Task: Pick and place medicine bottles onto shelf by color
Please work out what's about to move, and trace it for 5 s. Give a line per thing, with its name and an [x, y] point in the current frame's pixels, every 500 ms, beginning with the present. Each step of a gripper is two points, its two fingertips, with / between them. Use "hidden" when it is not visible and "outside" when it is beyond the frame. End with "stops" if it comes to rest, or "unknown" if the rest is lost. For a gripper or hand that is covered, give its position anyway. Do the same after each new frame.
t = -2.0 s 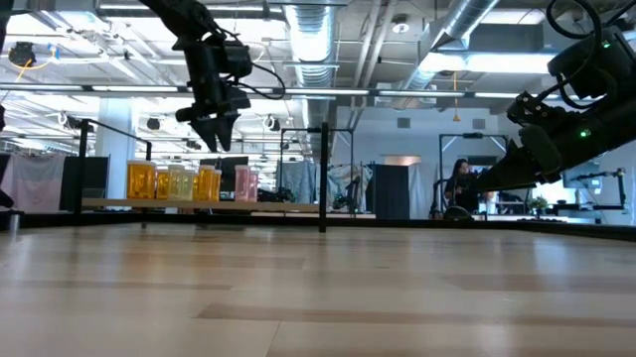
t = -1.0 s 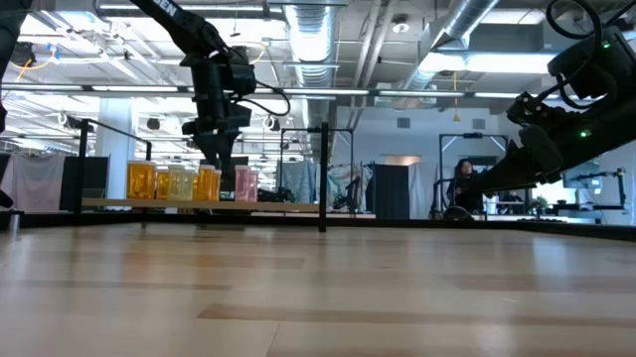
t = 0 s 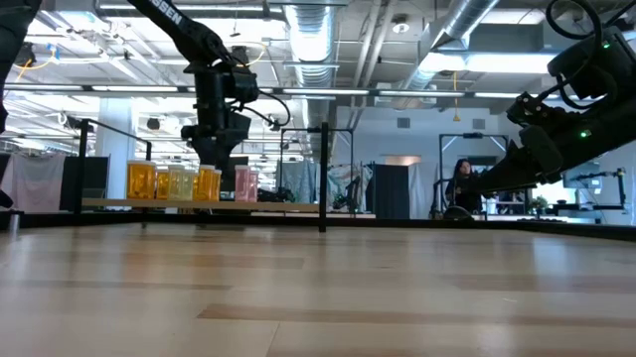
robot's left gripper: [209, 172]/[220, 175] [207, 173]/[218, 175] [211, 172]/[221, 175] [209, 177]/[219, 181] [210, 177]/[218, 180] [211, 177]/[217, 180] [212, 177]/[216, 179] [220, 174]/[226, 175] [240, 167]/[245, 169] [249, 165]/[255, 166] [249, 168]/[255, 169]

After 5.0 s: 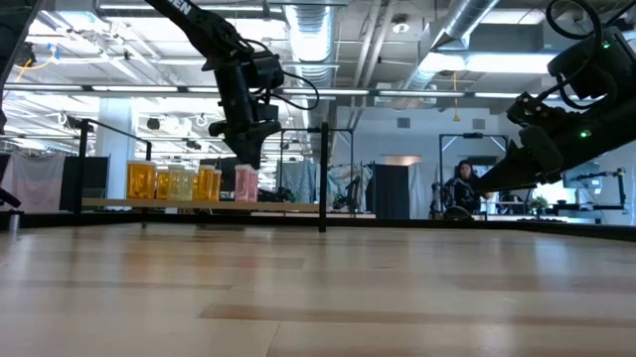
robot's left gripper: [249, 168]/[255, 169] [255, 169]/[260, 170] [253, 170]/[259, 172] [252, 176]/[258, 178] [253, 176]/[259, 178] [254, 176]/[260, 178] [259, 172]/[268, 175] [235, 147]/[245, 149] [199, 158]/[210, 160] [199, 158]/[210, 160] [197, 173]/[208, 176]

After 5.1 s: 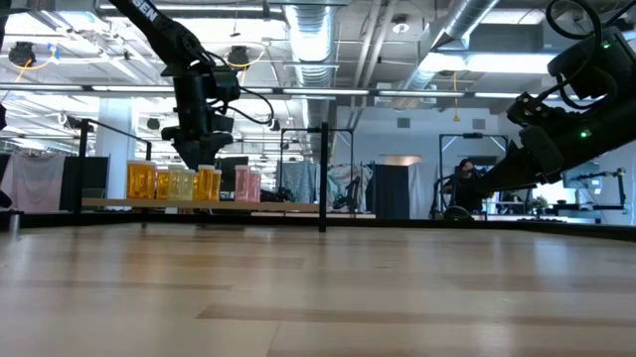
small orange medicine bottle: [197, 186] [197, 186] [197, 186] [199, 186] [205, 185] [214, 185] [223, 185] stops
robot's left gripper: [195, 174]/[206, 178] [195, 175]/[206, 178] [192, 183]/[203, 187] [197, 182]/[205, 185] [206, 182]/[211, 184] [224, 180]/[229, 181] [222, 183]/[228, 184] [224, 182]/[231, 183] [224, 182]/[231, 183] [225, 179]/[236, 181] [224, 154]/[233, 156]

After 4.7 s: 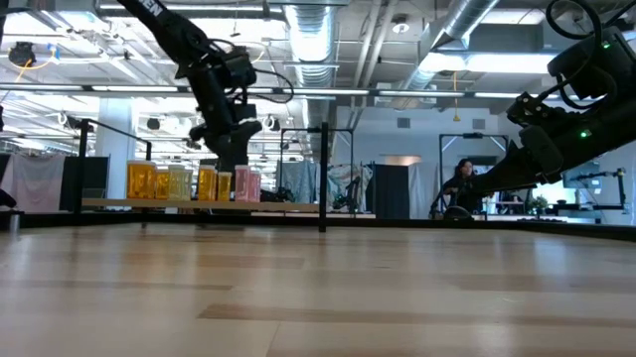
robot's left gripper: [232, 169]/[243, 170] [205, 150]/[210, 152] [185, 152]/[181, 153] [181, 162]/[176, 163] [181, 169]/[176, 172] [181, 174]/[177, 177] [180, 178]/[176, 182] [182, 178]/[181, 180] [191, 178]/[190, 180] [195, 177]/[194, 180] [197, 177]/[196, 179]

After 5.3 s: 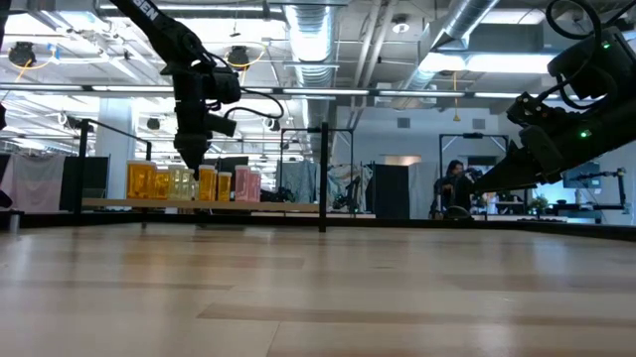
robot's left gripper: [198, 177]/[197, 179] [198, 177]/[199, 179] [196, 177]/[197, 179] [194, 180]/[194, 183] [191, 181]/[191, 183] [187, 178]/[187, 180] stops

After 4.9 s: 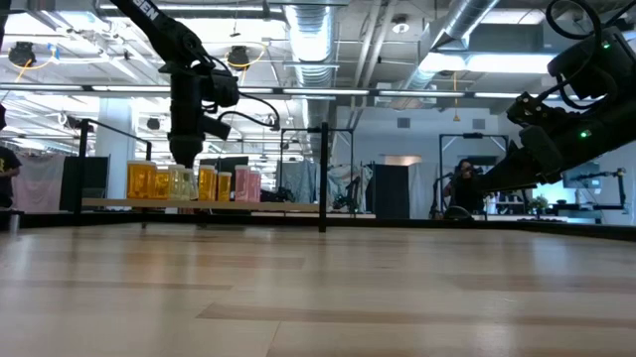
robot's left gripper: [186, 177]/[186, 180] [187, 177]/[189, 180] [188, 177]/[192, 179] [186, 177]/[192, 179] [182, 178]/[188, 181] [180, 183]/[186, 185] [178, 170]/[183, 172] [179, 181]/[184, 183] [170, 168]/[174, 170] [161, 178]/[165, 179] [164, 177]/[167, 178]

